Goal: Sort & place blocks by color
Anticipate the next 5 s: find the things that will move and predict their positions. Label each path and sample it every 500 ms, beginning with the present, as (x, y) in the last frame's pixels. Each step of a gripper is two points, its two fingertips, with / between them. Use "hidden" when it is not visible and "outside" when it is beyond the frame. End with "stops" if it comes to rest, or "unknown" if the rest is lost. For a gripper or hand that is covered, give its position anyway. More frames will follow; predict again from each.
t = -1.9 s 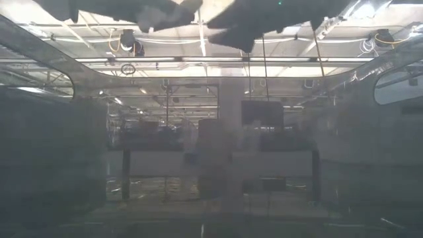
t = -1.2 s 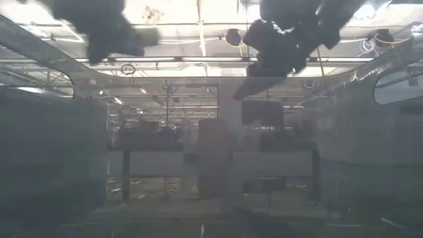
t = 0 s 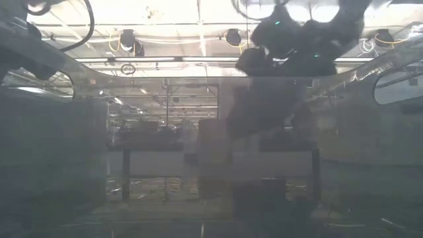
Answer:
robot's left gripper: outside outside outside outside (96, 72)/(105, 50) (171, 53)/(183, 37) (196, 47)/(205, 29) (208, 37)/(210, 32) (208, 35)/(209, 32) (199, 68)/(202, 65) (207, 96)/(210, 94)
robot's right gripper: (231, 139)/(223, 133) (226, 155)/(215, 150) (221, 165)/(216, 162) (212, 96)/(210, 93) (213, 30)/(213, 27) (217, 39)/(217, 34) (222, 44)/(222, 39) (220, 43)/(220, 38) (226, 53)/(228, 46) (260, 96)/(265, 93) (242, 81)/(246, 85)

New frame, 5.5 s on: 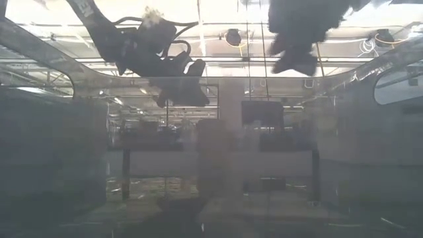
robot's left gripper: (205, 103)/(209, 101) (207, 93)/(211, 90) (212, 81)/(215, 78) (215, 76)/(219, 73) (215, 76)/(219, 74) (215, 79)/(218, 77) (211, 92)/(215, 89) (212, 91)/(216, 89) (212, 92)/(216, 89) stops
robot's right gripper: (271, 56)/(274, 71) (379, 72)/(378, 89) (319, 83)/(318, 91) (373, 57)/(367, 83) outside outside outside outside outside outside (386, 12)/(379, 19)

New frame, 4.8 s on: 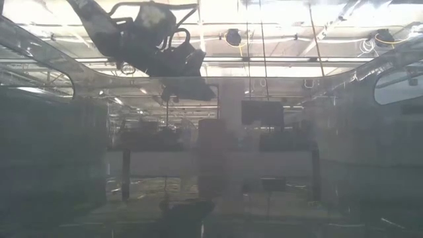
dark narrow block: hidden hidden (251, 40) (246, 34) (241, 24) (233, 26) (228, 31) (221, 47) (214, 86) hidden hidden
robot's left gripper: (210, 97)/(214, 94) (220, 83)/(223, 79) (229, 40)/(233, 34) (229, 15)/(238, 8) (230, 6)/outside (231, 8)/(235, 2) (233, 6)/(234, 4) (228, 23)/(229, 21) (221, 76)/(223, 75) (216, 97)/(222, 94) (214, 70)/(222, 63)
robot's right gripper: outside (282, 18)/(283, 18) (248, 37)/(248, 37) (237, 30)/(237, 31) (235, 16)/(234, 17) (230, 15)/(229, 17) (220, 19)/(220, 21) (251, 60)/(252, 60) (267, 53)/(269, 56) (266, 56)/(268, 60) (239, 79)/(238, 84)

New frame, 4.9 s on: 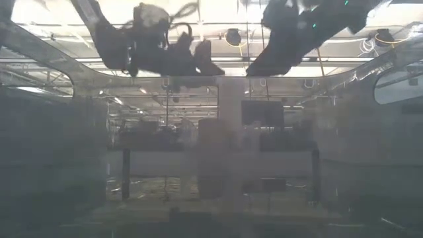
brown wooden block: (211, 142) (211, 142) (211, 142) (211, 142) (211, 142) (211, 139) (216, 97) (228, 33) (301, 79) (339, 98) (362, 109)
robot's left gripper: (216, 78)/(223, 71) (194, 65)/(199, 56) (192, 58)/(197, 47) (192, 55)/(196, 44) (191, 55)/(196, 45) (192, 55)/(196, 45) (190, 58)/(195, 47) (192, 54)/(197, 42) (192, 55)/(197, 43) (192, 55)/(196, 44) (190, 59)/(194, 49)
robot's right gripper: (247, 73)/(248, 78) (215, 93)/(211, 99) (206, 110)/(200, 117) (201, 119)/(196, 123) (202, 116)/(196, 121) (207, 134)/(203, 137) (213, 89)/(210, 93) (225, 21)/(224, 25) (291, 68)/(291, 75) (358, 88)/(358, 95) (367, 60)/(366, 83)

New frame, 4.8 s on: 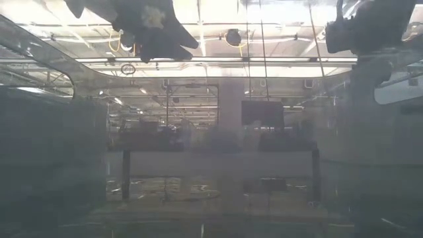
brown wooden block: (362, 109) hidden hidden hidden hidden hidden hidden (259, 23) (274, 25) (323, 39) (354, 67)
robot's left gripper: (191, 56)/(196, 45) (187, 63)/(192, 53) (185, 67)/(190, 57) (181, 72)/(187, 61) (181, 72)/(187, 61) (182, 71)/(187, 61) (194, 52)/(199, 38) (194, 48)/(199, 31) (192, 45)/(198, 27) (190, 49)/(195, 33) (168, 76)/(175, 58)
robot's right gripper: (360, 87)/(361, 97) (408, 25)/(393, 62) outside outside outside outside outside (244, 20)/(249, 20) (268, 30)/(272, 27) (308, 27)/(304, 34) (377, 80)/(374, 84)

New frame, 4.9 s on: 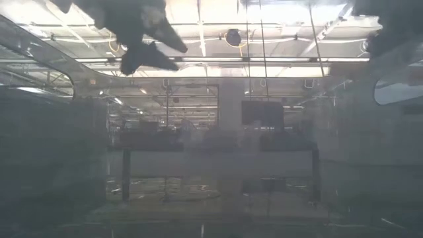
robot's left gripper: (178, 67)/(184, 50) (91, 87)/(100, 59) (27, 115)/(45, 101) (137, 82)/(148, 62) (107, 111)/(121, 111) (96, 129)/(111, 131) (88, 144)/(104, 146) (90, 145)/(105, 147) (87, 151)/(99, 152) (99, 146)/(108, 146) (155, 93)/(162, 87)
robot's right gripper: (370, 71)/(366, 77) (377, 96)/(375, 97) (372, 99)/(368, 98) (364, 97)/(360, 96) (357, 94)/(354, 93) (357, 94)/(354, 93) (357, 94)/(354, 93) (355, 93)/(352, 92) (353, 92)/(350, 91) (353, 92)/(350, 91) (342, 86)/(340, 86)

